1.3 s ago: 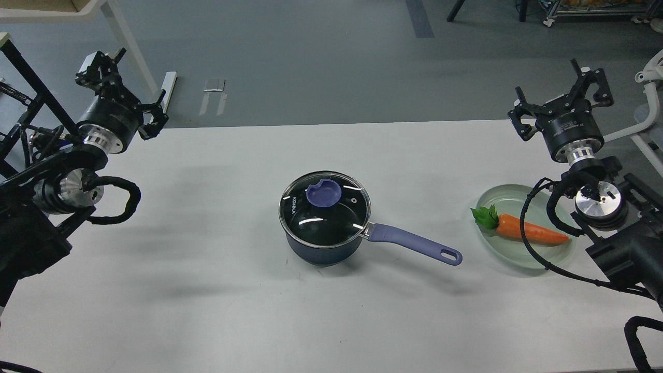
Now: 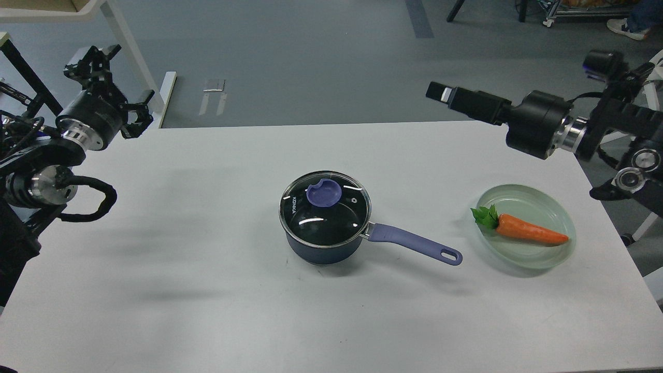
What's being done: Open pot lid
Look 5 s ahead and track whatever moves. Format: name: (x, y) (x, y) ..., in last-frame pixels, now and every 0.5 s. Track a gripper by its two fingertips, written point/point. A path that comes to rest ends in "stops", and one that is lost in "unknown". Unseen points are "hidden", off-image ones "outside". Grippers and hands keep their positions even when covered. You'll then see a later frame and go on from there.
glass lid with purple knob: (324, 209) (324, 209) (324, 209) (324, 209) (324, 207) (325, 206) (326, 206) (322, 208) (320, 208) (302, 181) (181, 197)
robot's left gripper: (115, 47)/(147, 88) (118, 43)/(148, 85) (124, 37)/(154, 80) (133, 23)/(159, 68) (295, 91)/(272, 98) (336, 196)/(312, 163) (331, 205)/(308, 172) (331, 208)/(310, 177) (328, 201)/(317, 186) (311, 170)/(299, 155) (181, 183)/(167, 172)
robot's right gripper: (422, 101)/(446, 105) (402, 233)/(422, 206) (400, 250)/(411, 231) (403, 245)/(408, 236) (403, 244)/(409, 235) (401, 242)/(406, 234) stops

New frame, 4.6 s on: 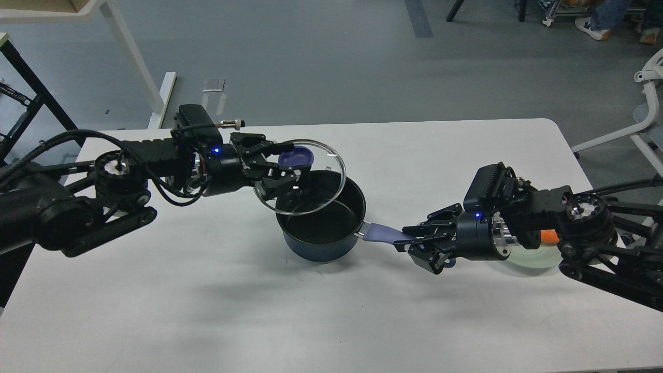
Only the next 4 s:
glass lid with purple knob: (299, 177) (167, 199) (141, 243) (145, 250) stops
robot's left gripper: (302, 163)/(291, 149) (172, 192)/(158, 180) (151, 232)/(136, 220) (153, 245)/(125, 223) (143, 156)/(109, 152) (117, 45)/(101, 74) (116, 18)/(134, 63) (141, 44)/(174, 82) (149, 63)/(185, 97)
robot's right gripper: (398, 244)/(403, 236) (397, 245)/(403, 236) (398, 246)/(403, 238) (395, 254)/(410, 230) (386, 223)/(409, 195) (454, 29)/(476, 44) outside/(529, 13) (574, 10)/(524, 48) (550, 56)/(500, 79)

